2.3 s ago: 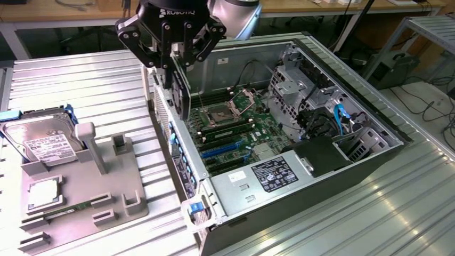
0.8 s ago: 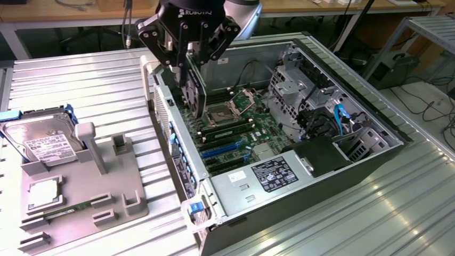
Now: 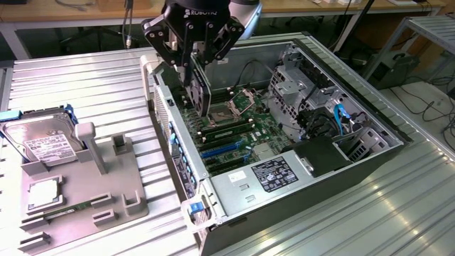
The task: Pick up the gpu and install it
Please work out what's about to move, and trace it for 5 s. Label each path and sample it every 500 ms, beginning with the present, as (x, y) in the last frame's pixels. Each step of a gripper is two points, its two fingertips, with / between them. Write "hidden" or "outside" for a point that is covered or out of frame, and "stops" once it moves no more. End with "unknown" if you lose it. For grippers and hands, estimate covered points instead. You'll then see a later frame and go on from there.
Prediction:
graphics card with black fan: (193, 75) (197, 74) (201, 74) (205, 74) (208, 73) (213, 73) (218, 72) (224, 72) (228, 71) (232, 70) (235, 70)
gripper: (198, 81)/(187, 82) (201, 80)/(190, 82) (205, 80)/(194, 82) (207, 80)/(197, 81) (212, 79)/(201, 81) (215, 79)/(205, 80) (221, 78)/(211, 80) (226, 78)/(216, 79) (232, 77)/(223, 78) (236, 77)/(226, 78) (239, 76)/(229, 78)

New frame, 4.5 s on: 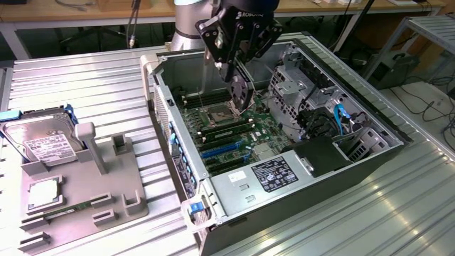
graphics card with black fan: (232, 70) (235, 70) (237, 70) (240, 69) stops
gripper: (236, 77)/(226, 78) (239, 76)/(229, 78) (241, 76)/(232, 78) (244, 76)/(235, 77) stops

